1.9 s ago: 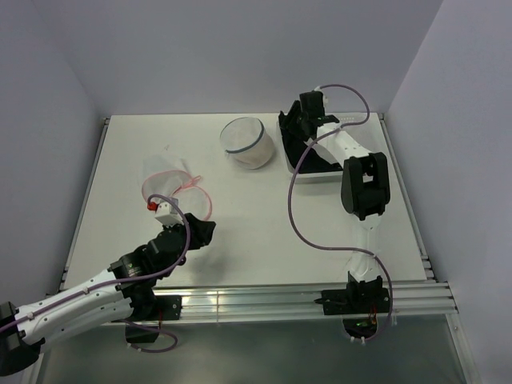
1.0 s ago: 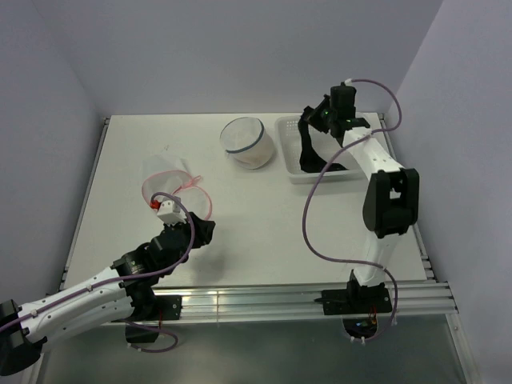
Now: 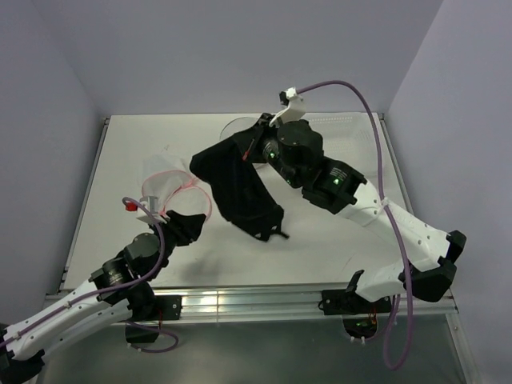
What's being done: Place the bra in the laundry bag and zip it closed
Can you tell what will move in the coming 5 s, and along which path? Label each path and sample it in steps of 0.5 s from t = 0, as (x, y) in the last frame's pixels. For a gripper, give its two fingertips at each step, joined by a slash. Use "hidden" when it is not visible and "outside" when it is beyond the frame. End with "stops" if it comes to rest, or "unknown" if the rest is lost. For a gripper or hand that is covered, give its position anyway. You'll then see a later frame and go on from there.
black bra: (237, 183) (251, 225) (269, 235) (283, 234) (278, 236) (273, 243) stops
robot's left gripper: (193, 216)/(203, 214) (194, 218)/(205, 216) (211, 228)/(221, 226) (226, 231)/(235, 230) (230, 235)/(239, 235) (233, 236)/(241, 236) (241, 225)/(251, 225) (249, 217)/(261, 220) (254, 220)/(265, 223) (257, 222)/(268, 225) (256, 227)/(265, 230)
robot's right gripper: (237, 134)/(237, 134) (272, 182)/(272, 182) (304, 210)/(304, 210) (312, 213)/(312, 213) (291, 205)/(291, 205) (286, 225)/(287, 225) (289, 215)/(307, 223) (279, 242)/(294, 251) (280, 258)/(294, 270) (277, 266)/(290, 280) (272, 257)/(282, 273)

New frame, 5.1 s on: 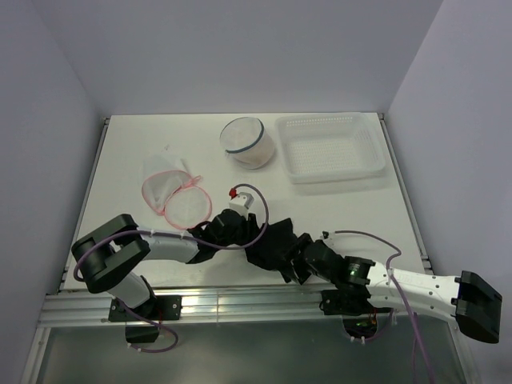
black bra: (273, 246) (274, 248) (274, 237) (269, 233) (267, 234) (266, 233) (266, 233) (265, 229) (260, 220) (252, 212) (235, 213)
white mesh laundry bag with pink zipper: (174, 190) (174, 190) (174, 190) (174, 190) (174, 190) (174, 190) (174, 190) (177, 190) (185, 192) (193, 195) (199, 204)
robot's left gripper: (254, 231)/(263, 234) (258, 236)/(265, 239) (229, 213)/(241, 213) (148, 192)/(160, 185) (139, 195)/(151, 187) (141, 193)/(152, 185) (138, 192)/(149, 184) (138, 194)/(150, 187) (150, 193)/(150, 193) (182, 201)/(182, 201) (199, 213)/(199, 213)
robot's right gripper: (272, 253)/(281, 268) (279, 245)/(286, 257) (284, 238)/(286, 240) (281, 235)/(282, 236) (278, 235)/(279, 237) (278, 233)/(279, 235) (278, 233)/(279, 235) (278, 234)/(279, 235) (278, 233)/(280, 234) (263, 209)/(265, 210) (240, 209)/(242, 210)

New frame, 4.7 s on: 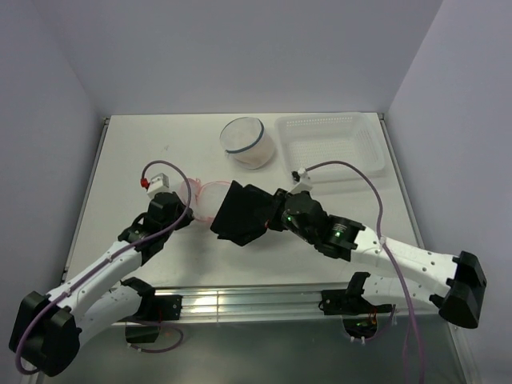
black bra: (242, 213) (229, 213) (223, 216) (222, 219) (236, 214) (251, 219) (243, 231) (233, 234) (232, 227) (230, 225) (238, 231)
white mesh laundry bag with pink zipper: (198, 201) (199, 207) (200, 215) (201, 226) (212, 221) (230, 227) (234, 233) (230, 233) (228, 229) (228, 226) (242, 231)
robot's left gripper: (190, 210)/(190, 210) (200, 216)/(200, 216) (208, 223)/(208, 223) (223, 222)/(223, 222) (231, 208)/(231, 208) (249, 220)/(249, 220) (224, 241)/(224, 241) (221, 248)/(221, 248) (226, 251)/(226, 251) (228, 237)/(228, 237) (215, 237)/(215, 237)
robot's right gripper: (254, 211)/(256, 211) (230, 206)/(232, 206) (225, 210)/(226, 210) (210, 216)/(211, 216) (224, 211)/(225, 211) (250, 211)/(251, 211) (244, 228)/(245, 228) (230, 225)/(231, 226) (222, 219)/(223, 219) (223, 215)/(225, 215) (254, 219)/(256, 219)

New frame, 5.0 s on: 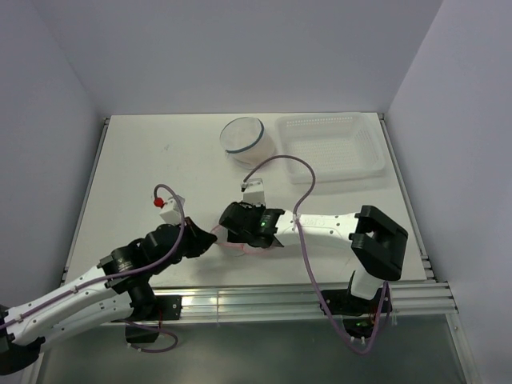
black bra: (238, 231) (239, 231) (239, 231) (239, 229) (239, 229) (238, 229) (233, 229) (230, 230) (228, 231) (225, 232) (224, 232)
white mesh laundry bag with pink zipper: (242, 230) (240, 232) (239, 233) (238, 233) (238, 233) (238, 233) (235, 232) (233, 231) (232, 232) (228, 231) (227, 230)
robot's left gripper: (215, 236)/(215, 236) (223, 246)/(223, 246) (225, 244)/(225, 244) (225, 244)/(225, 244) (224, 245)/(224, 245) (223, 245)/(223, 245) (223, 243)/(224, 243) (213, 233)/(219, 231) (215, 233)/(222, 231) stops
robot's right gripper: (253, 219)/(255, 219) (246, 224)/(248, 223) (230, 222)/(239, 214) (226, 216)/(244, 205) (257, 204)/(272, 201) (246, 211)/(252, 210) (217, 205)/(222, 204) (215, 217)/(221, 217) (214, 219)/(220, 219) (211, 221)/(217, 222) (209, 223)/(215, 223)

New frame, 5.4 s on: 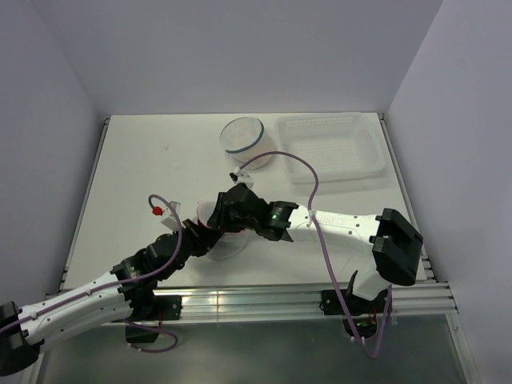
black bra: (222, 232) (222, 233) (225, 236) (226, 238) (227, 241) (227, 245) (226, 248) (227, 249) (228, 245) hidden hidden
white mesh laundry bag with pink zipper: (225, 230) (225, 232) (225, 233) (224, 235) (225, 238) (225, 242) (225, 246) (226, 248) (228, 243) (239, 235) (247, 230)
robot's left gripper: (221, 231)/(221, 231) (229, 239)/(229, 239) (229, 225)/(229, 225) (224, 229)/(224, 229) (227, 231)/(227, 231) (228, 234)/(228, 234) (229, 234)/(229, 234) (230, 234)/(230, 234) (225, 229)/(225, 229) (219, 235)/(219, 235) (221, 233)/(221, 233)
robot's right gripper: (208, 223)/(217, 223) (252, 196)/(264, 199) (259, 213)/(270, 216) (246, 215)/(253, 220) (242, 214)/(247, 218) (243, 219)/(250, 222) (239, 223)/(244, 226) (238, 229)/(240, 230) (244, 225)/(244, 225) (263, 216)/(263, 216) (265, 230)/(271, 232)

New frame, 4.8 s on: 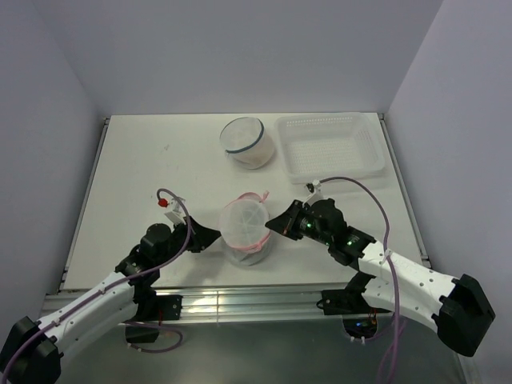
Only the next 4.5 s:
white mesh laundry bag with pink zipper: (246, 230) (248, 230) (250, 230) (251, 226) (254, 221) (257, 219) stops
robot's left gripper: (219, 232)/(220, 232) (223, 234)/(223, 234) (226, 235)/(226, 235) (225, 224)/(231, 226) (226, 224)/(233, 227) (259, 251)/(266, 254) (262, 243)/(269, 245) (258, 236)/(265, 237) stops
robot's right gripper: (266, 224)/(267, 224) (266, 233)/(277, 236) (263, 232)/(269, 235) (264, 232)/(264, 232) (266, 222)/(266, 222) stops

